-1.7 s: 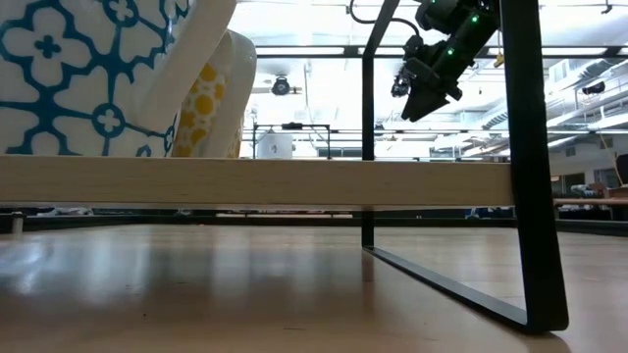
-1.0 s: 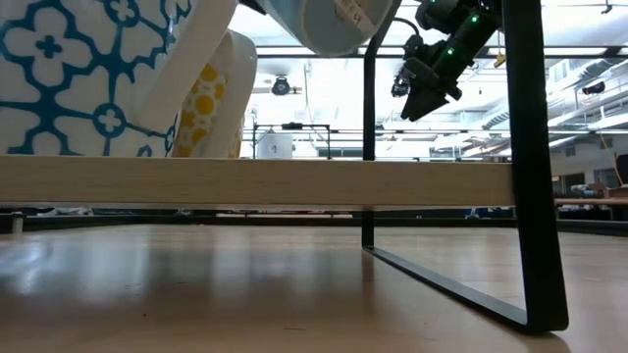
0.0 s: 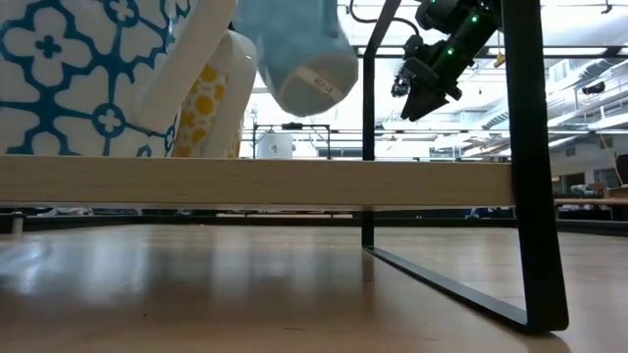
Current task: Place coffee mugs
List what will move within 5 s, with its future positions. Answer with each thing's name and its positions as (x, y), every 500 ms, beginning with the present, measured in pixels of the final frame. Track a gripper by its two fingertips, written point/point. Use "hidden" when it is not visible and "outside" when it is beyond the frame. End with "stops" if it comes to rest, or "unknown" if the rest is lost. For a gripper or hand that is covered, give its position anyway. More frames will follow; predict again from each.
light blue faceted mug: (294, 49) (291, 74) (287, 98) (285, 102) (283, 111) stops
robot's left gripper: (264, 58)/(265, 57) (260, 95)/(262, 93) (261, 114)/(263, 112) (260, 116)/(263, 113) (266, 114)/(273, 104) (270, 113)/(281, 94) (273, 60)/(280, 39) outside (161, 1)/outside (153, 2)/outside (153, 3)/outside
robot's right gripper: (403, 119)/(411, 122) (396, 122)/(404, 125) (395, 133)/(403, 136) (390, 128)/(398, 131) (389, 127)/(397, 131) (389, 127)/(397, 131) (385, 122)/(391, 128) (384, 59)/(387, 79) outside/(445, 11) outside/(625, 6) outside

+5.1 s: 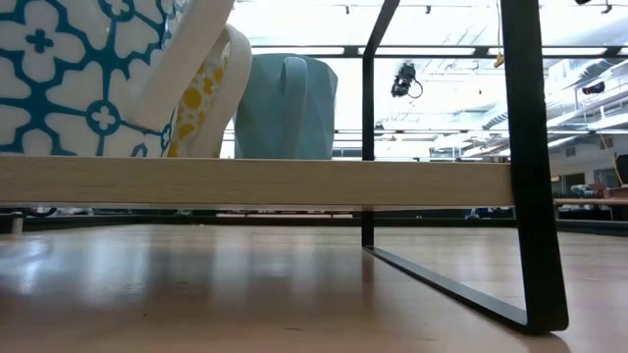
robot's left gripper: (153, 3)/outside (153, 3)/outside (153, 3)/outside (152, 7)/outside (150, 11)/outside stops

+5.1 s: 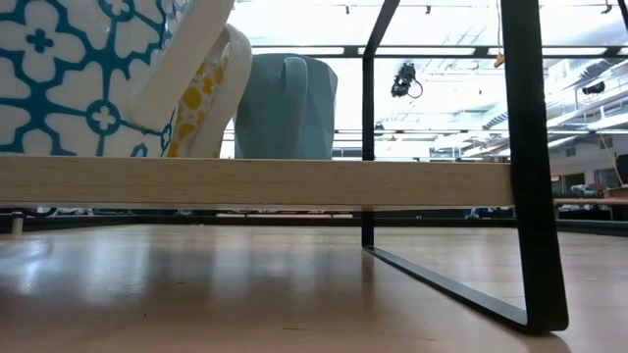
yellow faceted mug: hidden hidden hidden hidden hidden (265, 1) hidden hidden (601, 49) (613, 110) (616, 146)
robot's left gripper: (149, 15)/outside (148, 15)/outside (146, 20)/(134, 2) (146, 21)/(134, 3) (146, 20)/(134, 2) outside outside stops

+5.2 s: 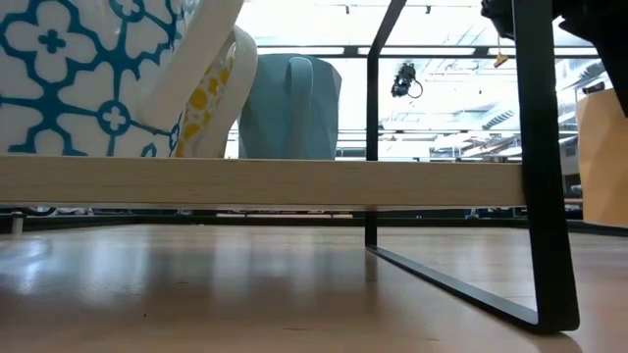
yellow faceted mug: (616, 157) (616, 163) (616, 170) (615, 176) (614, 182) stops

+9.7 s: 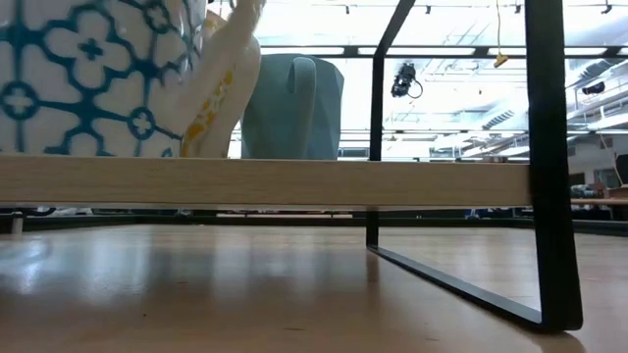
light blue faceted mug: (291, 111) (292, 114) (289, 125) (280, 136) (272, 142) (266, 144) (260, 146) (254, 148) stops
yellow faceted mug: hidden (314, 5) (337, 29) (366, 65) (336, 77) (328, 98) (323, 112) (319, 126) stops
wooden shelf with black metal frame: (286, 181) (283, 183) (263, 186) (238, 190) (225, 192) (219, 193) (213, 194) (207, 195) stops
white mug with blue floral pattern: (106, 70) (109, 72) (138, 76) (177, 83) (193, 90) (195, 94) (197, 99) (200, 104) stops
white mug with yellow pattern: (191, 92) (194, 94) (204, 107) (217, 123) (219, 130) (218, 133) (216, 136) stops
large teal mug with white handle: hidden hidden (18, 75) (35, 76) (51, 80) (56, 82) (61, 85) (66, 88) stops
robot's right gripper: outside outside outside (418, 2)/(427, 14) (377, 42)/(387, 50) (364, 74)/(375, 80) (352, 89)/(364, 95) (331, 93)/(351, 103) (322, 90)/(351, 105) outside/(373, 22) (409, 15)/(426, 25)

